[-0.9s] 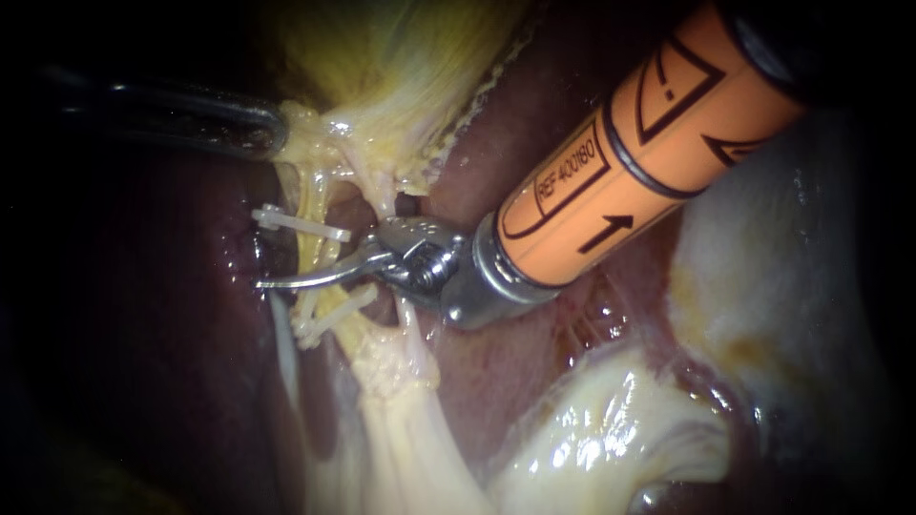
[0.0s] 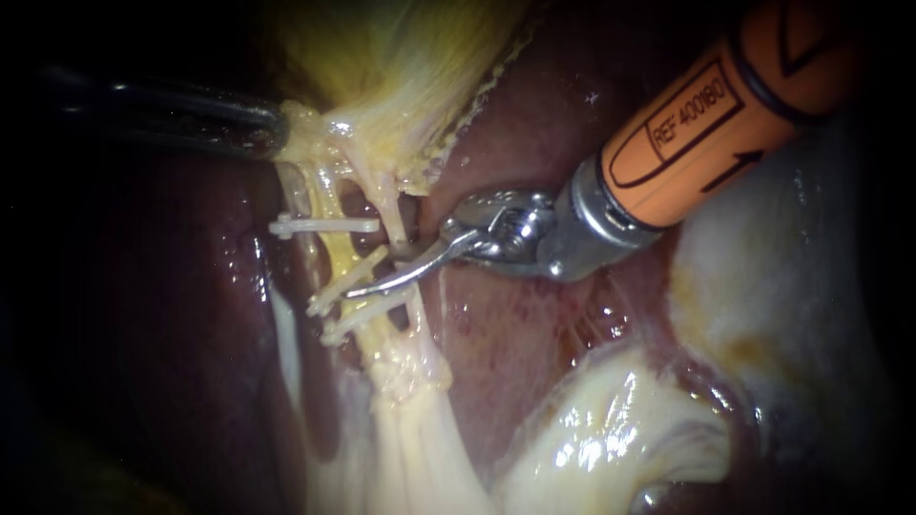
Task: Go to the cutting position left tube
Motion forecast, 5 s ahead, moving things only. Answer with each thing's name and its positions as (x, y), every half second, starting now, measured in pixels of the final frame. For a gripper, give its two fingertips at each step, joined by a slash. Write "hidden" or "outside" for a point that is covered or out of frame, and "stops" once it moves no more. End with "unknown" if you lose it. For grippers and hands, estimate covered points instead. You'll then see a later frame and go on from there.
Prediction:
yellow clipped tube: (342, 266) (341, 266) (331, 267) (313, 266) (296, 266) (299, 267) (303, 267) (295, 267) (287, 267) stops
white plastic clip: (323, 226) (321, 226) (312, 226) (293, 222) (282, 226) (289, 220) (296, 220) (289, 225) (281, 230) stops
white plastic clip: (348, 280) (343, 285) (335, 288) (306, 289) (291, 292) (291, 296) (293, 298) (284, 300) (275, 303) stops
white plastic clip: (364, 316) (364, 315) (353, 319) (338, 315) (322, 316) (326, 322) (332, 322) (322, 323) (313, 325) stops
right gripper: (345, 295)/(353, 256) (321, 273)/(331, 235) (292, 298)/(289, 246) (259, 279)/(253, 229) (236, 283)/(235, 229) (246, 293)/(229, 227) (253, 296)/(232, 229) (242, 298)/(225, 237) (230, 299)/(219, 245) (219, 298)/(214, 251) (215, 288)/(217, 244)

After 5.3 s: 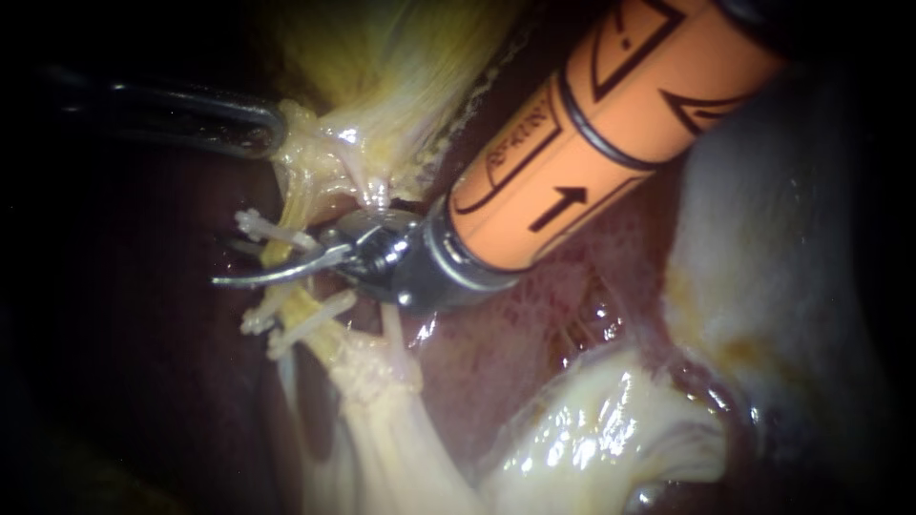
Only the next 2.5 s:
yellow clipped tube: (283, 266) (335, 263) (332, 263) (330, 263) (316, 266) (300, 270)
white plastic clip: (278, 232) (316, 222) (314, 222) (311, 222) (302, 228) (292, 236)
white plastic clip: (276, 300) (332, 288) (331, 289) (331, 290) (317, 295) (299, 300)
white plastic clip: (311, 323) (359, 313) (358, 314) (357, 315) (345, 319) (332, 325)
right gripper: (212, 282)/(219, 240) (283, 275)/(289, 237) (276, 273)/(283, 236) (268, 271)/(276, 234) (252, 293)/(248, 245) (235, 322)/(215, 260)

